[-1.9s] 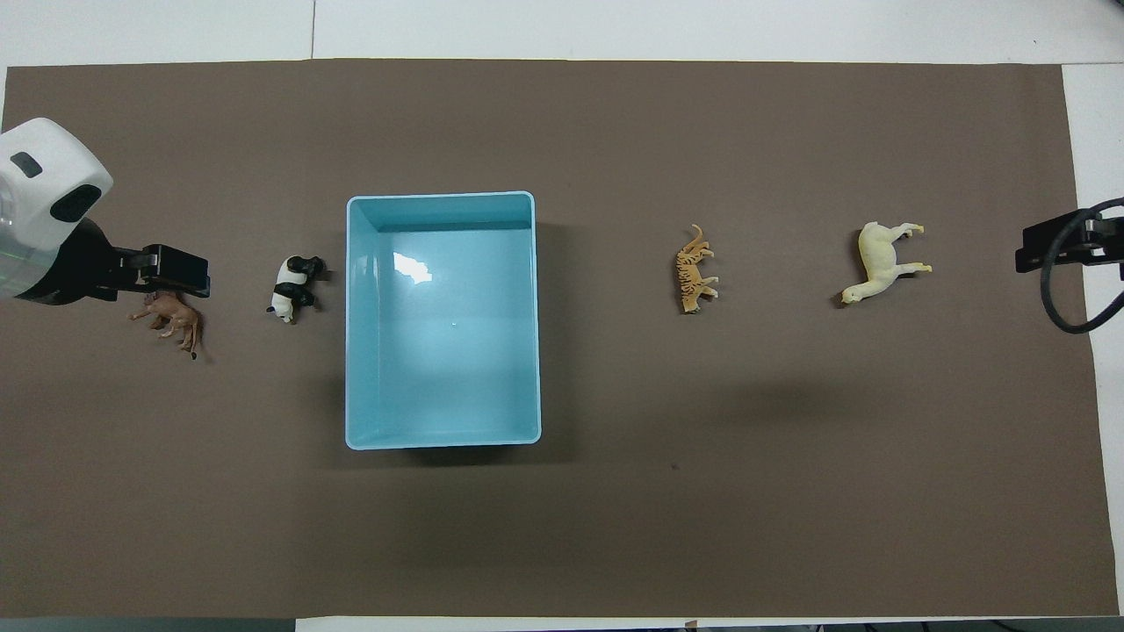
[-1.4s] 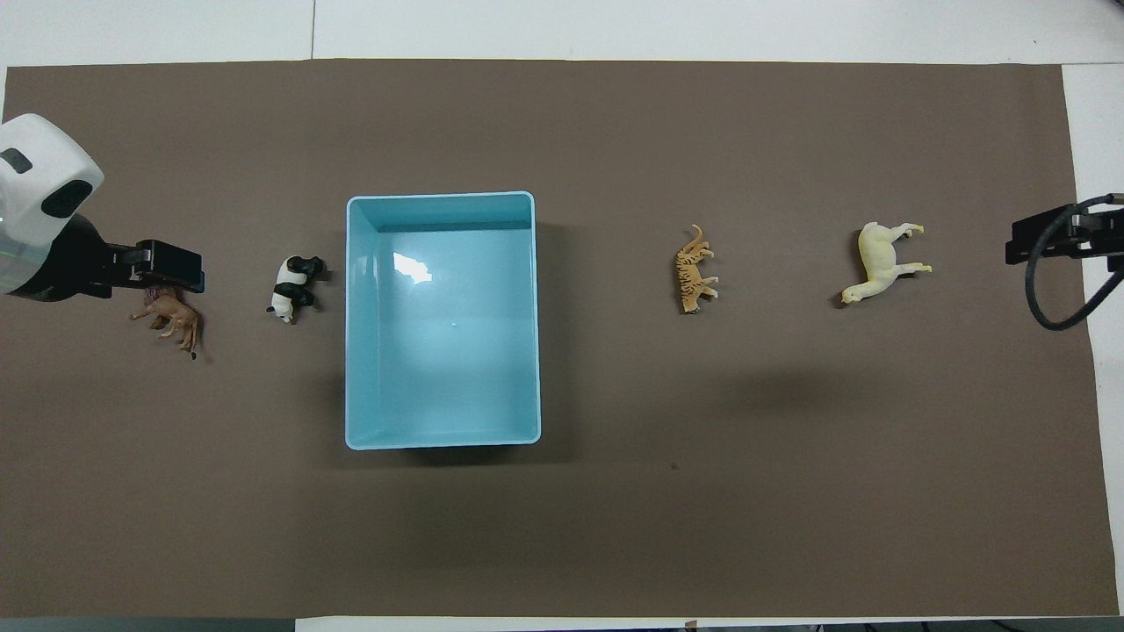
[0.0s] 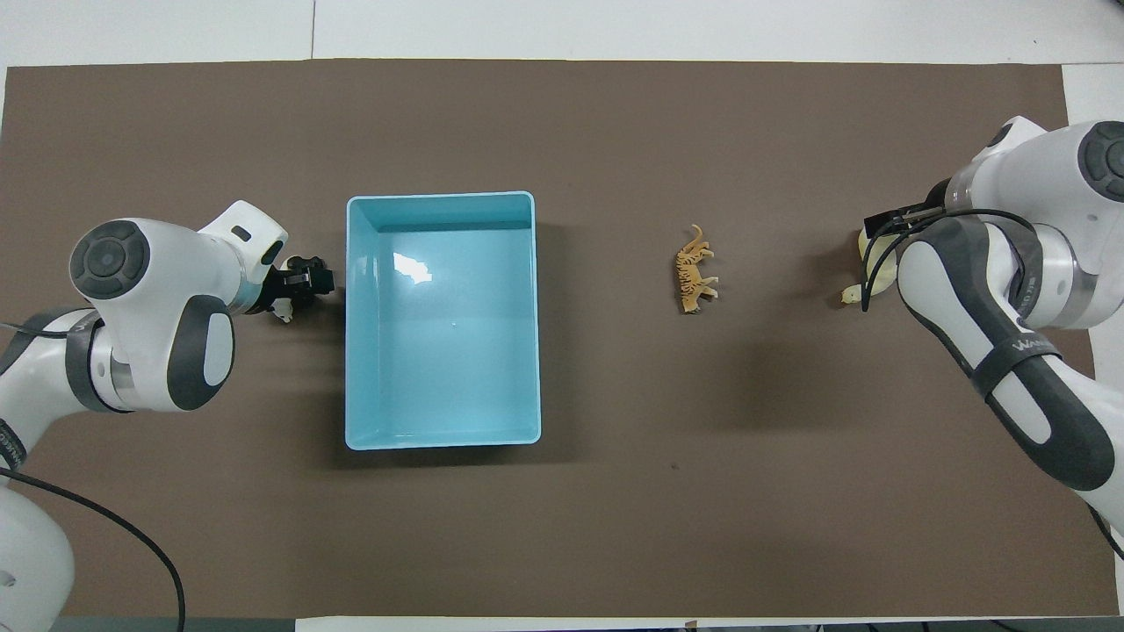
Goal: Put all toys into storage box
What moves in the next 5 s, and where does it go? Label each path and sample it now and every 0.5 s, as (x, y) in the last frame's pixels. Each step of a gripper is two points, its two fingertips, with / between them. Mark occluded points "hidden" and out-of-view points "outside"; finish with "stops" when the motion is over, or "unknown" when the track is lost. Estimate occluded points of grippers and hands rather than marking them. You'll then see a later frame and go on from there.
black and white toy panda: (295, 288) (284, 282) (272, 250) (354, 291) (451, 344) (451, 344) (451, 344) hidden (451, 344) stops
cream toy llama: (882, 260) (882, 260) (882, 260) (881, 259) (880, 258) (840, 238) (522, 255) (420, 334) (407, 339) stops
brown toy lion: hidden hidden (170, 316) (170, 316) (170, 316) (170, 316) (170, 316) (170, 316) (171, 316) (179, 297) (277, 280)
robot's left gripper: (320, 283)/(261, 293) (299, 276)/(269, 282) (277, 242)/(244, 254) (434, 292)/(393, 309) (331, 246)/(261, 277) (182, 242)/(111, 262) (144, 254)/(75, 266) (186, 270)/(123, 281) (188, 280)/(138, 288) (173, 277)/(145, 282) (275, 244)/(245, 257)
robot's right gripper: (938, 217)/(874, 228) (917, 231)/(857, 243) (912, 229)/(858, 241) (903, 248)/(846, 257) (883, 250)/(857, 254) (840, 231)/(813, 233) (561, 237)/(528, 234) (453, 323)/(411, 311) (548, 268)/(478, 238) (669, 235)/(601, 224) (711, 249)/(647, 246)

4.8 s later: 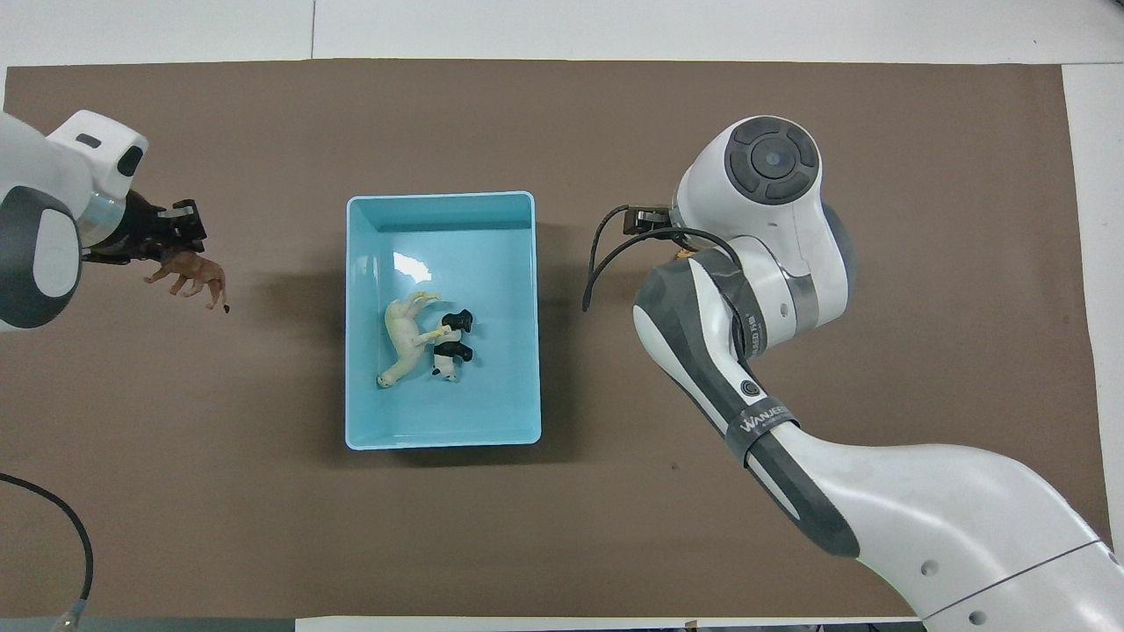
brown toy lion: (188, 272) (377, 293) (427, 312) stops
orange striped toy tiger: (696, 272) (696, 272) (695, 272) (692, 272) (699, 278) (704, 261) (578, 224) (428, 274) (428, 253) stops
robot's left gripper: (192, 244)/(162, 254) (393, 274)/(366, 291) (365, 266)/(298, 305) (203, 309)/(111, 329) (185, 335)/(92, 344) (179, 337)/(90, 340) (192, 335)/(104, 338) (192, 331)/(105, 335) (176, 306)/(86, 312) (194, 309)/(102, 311) (196, 308)/(102, 311)
robot's right gripper: (710, 238)/(645, 231) (718, 260)/(656, 260) (716, 257)/(657, 257) (702, 249)/(676, 249) (699, 251)/(685, 250) (706, 243)/(690, 243) (607, 192)/(588, 186) (444, 251)/(420, 242) (531, 227)/(464, 180) (840, 134)/(763, 116) (1050, 205)/(962, 198)

